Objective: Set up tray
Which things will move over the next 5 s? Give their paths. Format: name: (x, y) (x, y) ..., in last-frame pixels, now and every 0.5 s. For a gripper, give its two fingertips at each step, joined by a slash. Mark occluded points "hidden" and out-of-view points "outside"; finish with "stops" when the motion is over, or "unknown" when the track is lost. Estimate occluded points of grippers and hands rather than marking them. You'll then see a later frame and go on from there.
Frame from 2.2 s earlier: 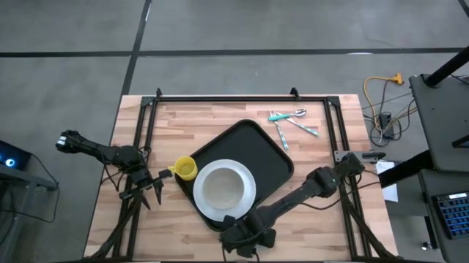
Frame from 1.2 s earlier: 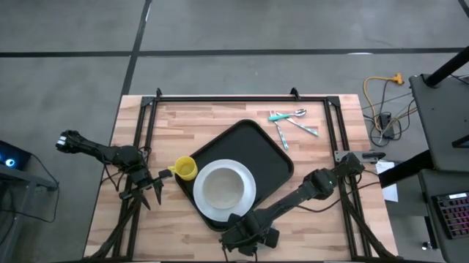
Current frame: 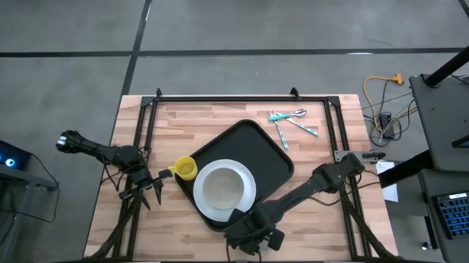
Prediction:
gray napkin: hidden hidden (248, 221) (247, 219) (245, 208) (240, 168) (232, 156) (233, 142) (236, 129) (243, 125) (255, 139)
robot's left gripper: (160, 205)/(151, 209) (160, 205)/(151, 209) (160, 204)/(151, 209) (182, 179)/(178, 187) stops
robot's right gripper: (254, 235)/(254, 235) (253, 228)/(253, 228) (252, 217)/(252, 217) (251, 214)/(251, 214) (250, 203)/(250, 203) (245, 158)/(245, 158) (236, 145)/(236, 145) (243, 126)/(243, 126) (246, 116)/(246, 116) (249, 112)/(249, 112) (265, 134)/(265, 134)

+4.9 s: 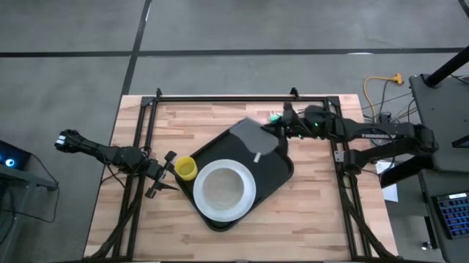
gray napkin: (254, 137) (260, 146) (265, 156) (267, 154) (265, 154) (264, 154) (263, 153) (260, 152) (258, 151) stops
robot's right gripper: (261, 128)/(261, 128) (273, 157)/(273, 157) (268, 148)/(268, 148) (262, 142)/(262, 142) (260, 142)/(260, 141) (262, 144)/(265, 136) (278, 161)/(276, 151) (269, 163)/(267, 154) (262, 160)/(260, 151) (271, 147)/(270, 136) (283, 126)/(286, 116)

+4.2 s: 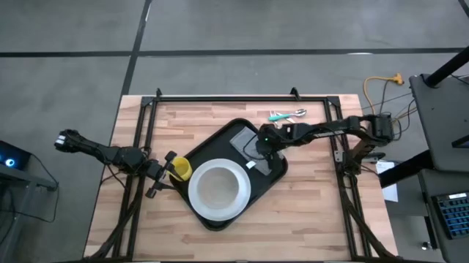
fork with patterned handle: (280, 131) (280, 131) (280, 131) (280, 131) (280, 131) (280, 130) (280, 130) (280, 130) (277, 128) (273, 135) (269, 140)
robot's right gripper: (262, 155)/(260, 146) (276, 135)/(277, 125) (285, 124)/(289, 116) (286, 129)/(291, 122) (281, 132)/(287, 127) (280, 137)/(286, 132) (279, 139)/(285, 134) (283, 137)/(283, 137) (279, 133)/(279, 132) (277, 140)/(277, 139) (275, 147)/(275, 147)

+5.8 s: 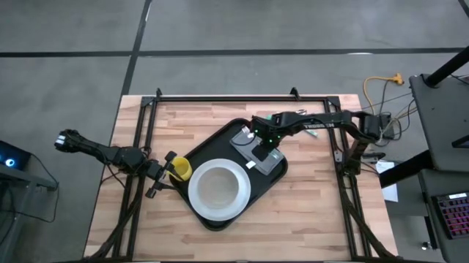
robot's right gripper: (265, 148)/(265, 148) (261, 155)/(261, 155) (262, 155)/(262, 155) (260, 157)/(264, 153) (260, 148)/(265, 142) (275, 134)/(280, 128) (284, 125)/(289, 120) (284, 121)/(288, 116) (285, 117)/(288, 112) (280, 118)/(283, 113) (279, 116)/(281, 111)

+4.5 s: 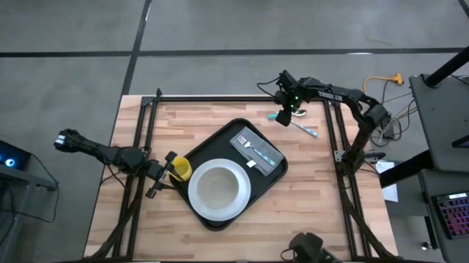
spoon with teal handle: (287, 115) (288, 115) (288, 116) (288, 115) (288, 113) (288, 111) (286, 116) (284, 120) (281, 126) (276, 134) (269, 138)
robot's right gripper: (280, 118)/(283, 113) (279, 116)/(281, 111) (277, 122)/(278, 116) (280, 118)/(280, 116) (279, 116)/(279, 114) (278, 113)/(278, 111) (275, 119)/(274, 118) (271, 124)/(271, 122) (272, 128)/(272, 126) (270, 139)/(270, 137) (263, 146)/(262, 145)

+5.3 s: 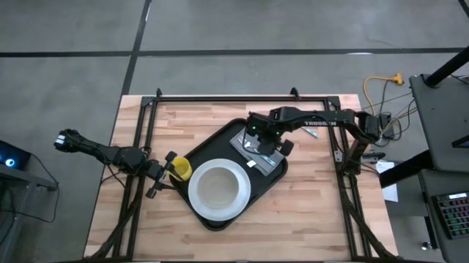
spoon with teal handle: (264, 139) (256, 139) (244, 136) (241, 140) (246, 150) (252, 157) stops
robot's right gripper: (265, 147)/(263, 146) (258, 149)/(256, 148) (245, 146)/(243, 145) (237, 142)/(235, 142) (247, 155)/(245, 156) (256, 161)/(255, 162) (257, 162)/(255, 163) (256, 161)/(254, 163) (256, 160)/(255, 161) (258, 158)/(253, 161) (257, 153)/(250, 157)

